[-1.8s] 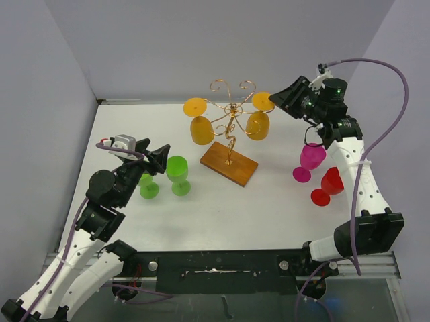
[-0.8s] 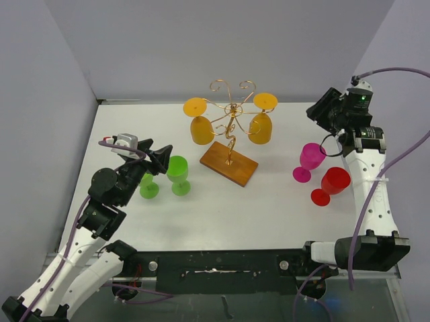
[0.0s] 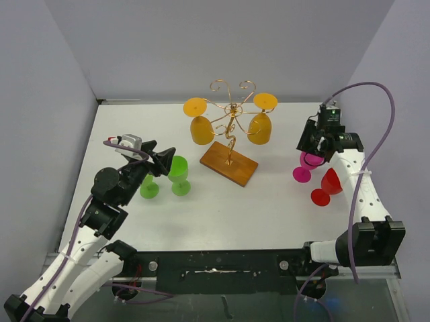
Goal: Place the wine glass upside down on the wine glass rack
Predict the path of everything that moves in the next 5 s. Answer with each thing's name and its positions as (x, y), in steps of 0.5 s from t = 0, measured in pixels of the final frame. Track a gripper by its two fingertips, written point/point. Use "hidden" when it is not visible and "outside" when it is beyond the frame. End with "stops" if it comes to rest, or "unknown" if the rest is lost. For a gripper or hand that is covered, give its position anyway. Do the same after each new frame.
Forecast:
pink wine glass: (310, 160) (308, 162) (309, 148) (320, 121) (313, 82) (250, 75) (208, 82) (193, 89) (188, 96) (184, 98) (179, 100)
robot's left gripper: (158, 141)/(173, 146) (157, 141)/(173, 147) (167, 143)/(181, 152) (171, 129)/(183, 136) (175, 105)/(185, 109) (183, 97)/(191, 100) (173, 97)/(175, 93) (172, 96)/(170, 87) (167, 90)/(165, 85) (165, 86)/(164, 85) (160, 85)/(159, 84)
robot's right gripper: (300, 147)/(308, 150) (300, 156)/(301, 156) (302, 143)/(302, 143) (318, 124)/(318, 124) (324, 87)/(324, 87) (262, 84)/(262, 84) (215, 95)/(215, 95) (200, 102)/(200, 102) (197, 109)/(197, 109) (194, 113)/(194, 113) (189, 121)/(193, 117)

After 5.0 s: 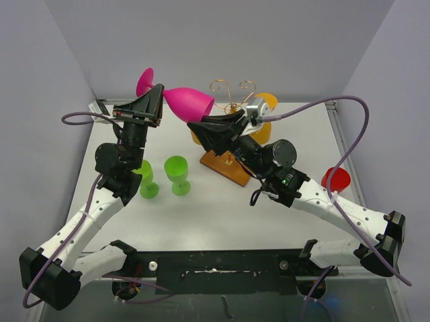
pink wine glass: (179, 100) (178, 105) (177, 111) (180, 120) (181, 125) (181, 121) (194, 100) (242, 56) (254, 55) (246, 67) (237, 77)
robot's left gripper: (160, 85)/(159, 84) (151, 87)/(151, 86) (167, 92)/(169, 93) (177, 104)/(179, 105) (181, 114)/(182, 115) (177, 115)/(180, 118) (157, 111)/(173, 125) (146, 125)/(163, 133) (149, 138)/(165, 144) (149, 141)/(165, 146) (150, 142)/(165, 147)
robot's right gripper: (190, 121)/(193, 117) (207, 134)/(222, 119) (197, 100)/(215, 90) (180, 112)/(194, 105) (181, 108)/(187, 107) (182, 110)/(182, 110) (192, 101)/(192, 101) (249, 44)/(249, 44) (255, 46)/(255, 46) (243, 58)/(243, 58) (236, 66)/(236, 66)

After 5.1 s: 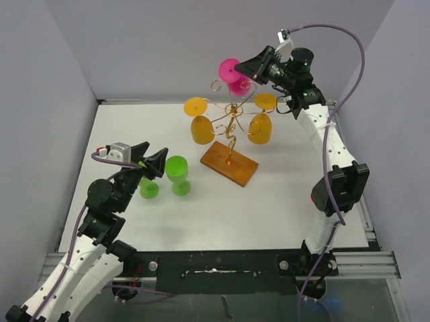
pink wine glass: (236, 78) (236, 92) (240, 94) (245, 95) (250, 93) (256, 93) (258, 91) (253, 93) (243, 101) stops
robot's left gripper: (150, 142)/(165, 147) (150, 142)/(165, 147) (149, 142)/(165, 147) (149, 142)/(165, 147) (148, 142)/(164, 146) (148, 142)/(163, 146) (147, 142)/(163, 146) (147, 142)/(162, 146) (146, 142)/(162, 146) (147, 142)/(162, 146) (164, 150)/(178, 155)
robot's right gripper: (235, 67)/(235, 67) (234, 79)/(234, 79) (240, 78)/(240, 78) (242, 80)/(242, 80) (248, 79)/(248, 79) (255, 79)/(255, 79) (255, 75)/(255, 75) (253, 76)/(253, 76) (251, 73)/(256, 76) (252, 69)/(261, 74) (237, 86)/(248, 87)

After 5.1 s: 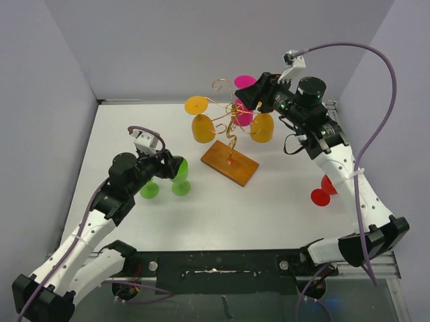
green wine glass: (178, 174) (178, 174) (178, 174) (180, 170) (186, 166) (181, 150) (170, 132) (161, 115) (163, 116) stops
robot's left gripper: (168, 152)/(181, 157) (182, 163)/(191, 166) (188, 169)/(190, 170) (187, 166)/(187, 166) (184, 171)/(184, 171) (170, 159)/(170, 159) (155, 136)/(155, 136) (158, 134)/(158, 134) (160, 135)/(160, 135) (162, 135)/(162, 135) (165, 139)/(165, 139)
robot's right gripper: (238, 91)/(249, 90) (230, 115)/(239, 110) (229, 116)/(237, 110) (229, 115)/(238, 109) (222, 125)/(229, 117) (219, 124)/(225, 115) (198, 126)/(203, 119) (181, 113)/(185, 114) (182, 104)/(185, 108) (179, 102)/(182, 107) (178, 102)/(180, 104)

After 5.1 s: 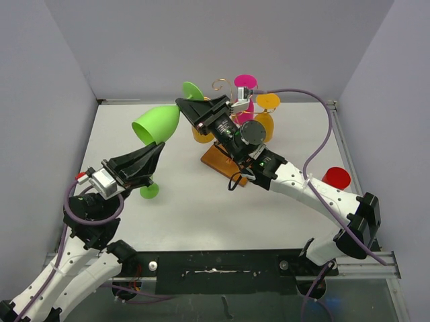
green wine glass: (165, 116) (171, 117) (178, 117) (184, 122) (184, 143) (186, 142) (186, 143) (179, 149) (174, 149) (165, 144) (150, 117)
robot's left gripper: (164, 140)/(164, 140) (155, 141)/(162, 146) (151, 147)/(165, 154) (136, 143)/(151, 149) (142, 128)/(151, 130) (166, 132)/(174, 130) (156, 132)/(161, 128) (160, 131)/(164, 126) (165, 133)/(165, 131) (158, 133)/(158, 133) (144, 114)/(144, 114)
robot's right gripper: (179, 100)/(179, 102) (181, 98)/(182, 99) (182, 100)/(183, 100) (188, 106)/(189, 105) (182, 134)/(183, 132) (181, 134)/(182, 132) (186, 131)/(187, 130) (175, 141)/(176, 139) (169, 143)/(170, 141) (166, 146)/(169, 140) (184, 146)/(194, 130)

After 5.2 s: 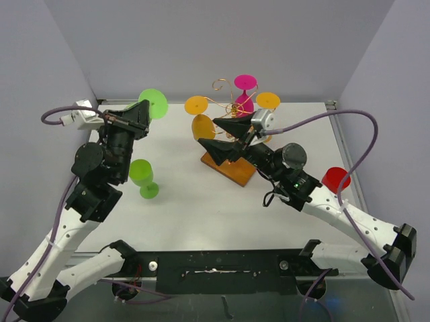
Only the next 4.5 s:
green wine glass: (144, 109) (164, 82) (184, 81) (196, 85) (205, 92) (213, 96) (218, 93) (220, 90) (218, 88) (213, 88)
robot's left gripper: (146, 100)/(146, 100) (164, 62)/(164, 62) (188, 70)/(188, 70) (199, 73)/(199, 73) (206, 78)/(206, 78) (215, 83)/(215, 83) (220, 80)/(220, 80) (223, 75)/(223, 75) (219, 72)/(219, 72) (217, 74)/(217, 74)
robot's right gripper: (200, 137)/(212, 121) (219, 134)/(232, 117) (218, 135)/(231, 119) (219, 134)/(232, 119) (219, 134)/(232, 120) (221, 135)/(234, 120) (224, 135)/(237, 120) (227, 134)/(241, 120) stops

